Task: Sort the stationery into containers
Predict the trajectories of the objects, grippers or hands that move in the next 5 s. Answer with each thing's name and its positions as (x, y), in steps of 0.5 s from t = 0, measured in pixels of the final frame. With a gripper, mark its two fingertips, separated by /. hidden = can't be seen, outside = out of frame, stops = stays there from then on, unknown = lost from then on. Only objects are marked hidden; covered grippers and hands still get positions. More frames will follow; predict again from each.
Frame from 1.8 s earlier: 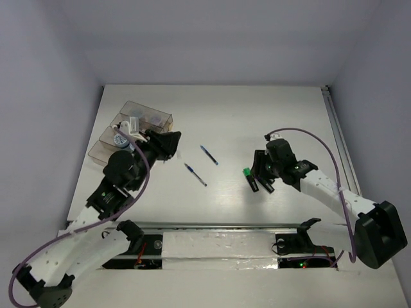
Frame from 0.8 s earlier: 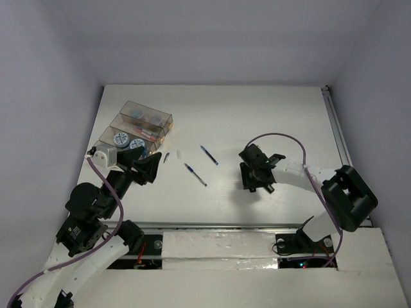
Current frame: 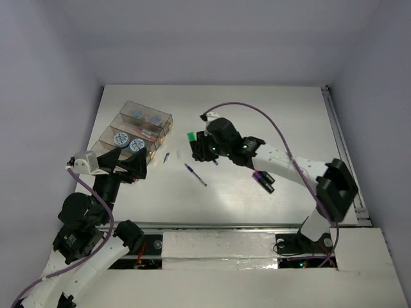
green-capped highlighter: (194, 146) (146, 143) (127, 148) hidden hidden hidden hidden hidden hidden hidden hidden
purple-capped highlighter: (263, 183) hidden hidden hidden (263, 183) (263, 183) (263, 183) (263, 183) (258, 184) (250, 184) (248, 184)
left gripper: (120, 148)/(146, 148) (115, 149)/(141, 148) (113, 150)/(140, 148) (114, 150)/(140, 148) (115, 151)/(140, 148) (114, 151)/(139, 150) stops
right gripper: (193, 157)/(201, 159) (146, 151)/(153, 150) (127, 153)/(133, 150) (126, 162)/(133, 158) (189, 159)/(197, 158) (250, 169)/(264, 169) (250, 182)/(266, 178) (252, 182)/(266, 178) (252, 183)/(261, 180) (245, 183)/(254, 180) (243, 184)/(252, 181)

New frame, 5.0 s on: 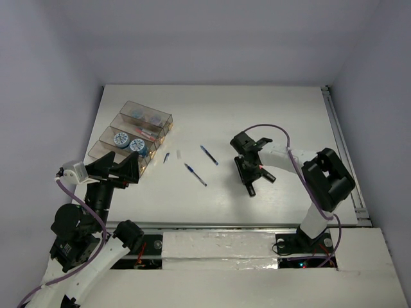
purple-capped highlighter: (248, 184) (202, 168) (156, 153) (128, 144) hidden (130, 164) stops
orange-capped highlighter: (265, 174) (265, 174) (265, 174) (265, 174) (265, 174) (265, 174) (265, 174) (265, 174) (261, 172) (251, 168) (241, 164)
right gripper: (243, 184)/(252, 181) (197, 169)/(206, 166) (152, 154)/(159, 151) (124, 148)/(132, 146) (124, 155)/(132, 154) (176, 152)/(186, 158) (237, 166)/(251, 166) (255, 174)/(271, 169) (254, 168)/(264, 165) (245, 165)/(254, 162) (236, 162)/(244, 159)

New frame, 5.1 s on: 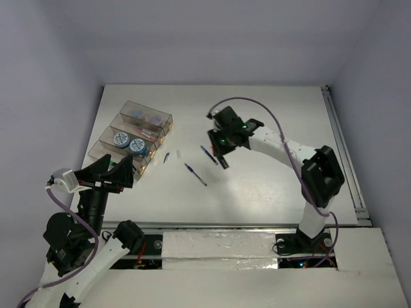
orange-capped highlighter: (220, 157) (138, 150) (130, 151) hidden (127, 169) hidden hidden hidden hidden hidden hidden
dark pen with light blue ends: (209, 155) (209, 155) hidden (209, 155) (209, 155) (209, 155) (209, 155) (209, 155) (209, 155) (209, 154) (202, 145)
left gripper: (110, 155)/(132, 155) (109, 155)/(130, 153) (109, 155)/(130, 153) (109, 155)/(130, 153) (115, 153)/(128, 152) (128, 147)/(137, 147) (132, 146)/(141, 146) (133, 146)/(142, 146) (136, 146)/(144, 146) (141, 146)/(150, 146) (150, 145)/(163, 147)
right gripper: (215, 156)/(223, 153) (134, 151)/(142, 148) (125, 152)/(134, 150) (125, 158)/(134, 156) (161, 139)/(171, 146) (181, 149)/(189, 149) (186, 153)/(195, 150) (193, 153)/(202, 150) (201, 154)/(208, 151) (205, 153)/(210, 151) (199, 141)/(202, 141)

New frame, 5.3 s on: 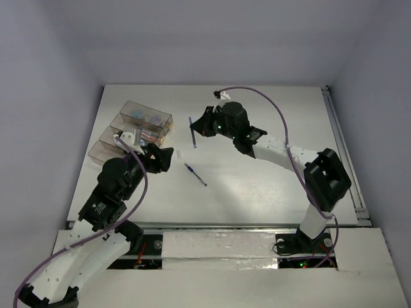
dark pen with light blue ends: (193, 132) (183, 137) (174, 142) (167, 145) (166, 145) (162, 144) (156, 143) (152, 142) (151, 142) (154, 142) (159, 143)
left gripper: (156, 144)/(173, 148) (159, 144)/(174, 148) (161, 145)/(174, 149) (163, 145)/(174, 149) (164, 146)/(171, 148) (163, 147)/(167, 148) (157, 146)/(161, 146) (152, 145)/(158, 146) (151, 145)/(156, 146) (154, 146)/(159, 146) (160, 147)/(165, 148)
right gripper: (190, 126)/(193, 128) (181, 131)/(183, 133) (172, 136)/(174, 138) (168, 140)/(169, 142) (169, 142)/(170, 145) (171, 147)/(173, 149) (172, 154)/(180, 154) (174, 158)/(183, 157) (176, 158)/(183, 156) (178, 154)/(183, 153) (182, 146)/(185, 147)

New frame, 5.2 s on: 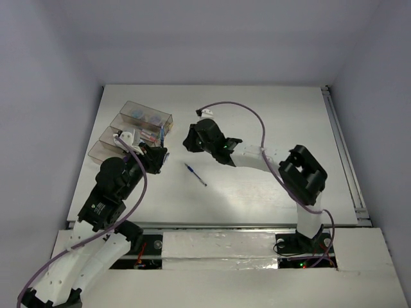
dark pen with light blue ends: (161, 143) (171, 148) (176, 149) stops
clear pen cap: hidden hidden (188, 116) (182, 116) (178, 119) stops
left gripper: (162, 147)/(167, 148) (173, 149)/(176, 151) (177, 149)/(180, 151) stops
right gripper: (183, 143)/(186, 146) (194, 109)/(195, 111) (187, 112)/(189, 115) (180, 114)/(182, 116) (177, 117)/(178, 119) stops

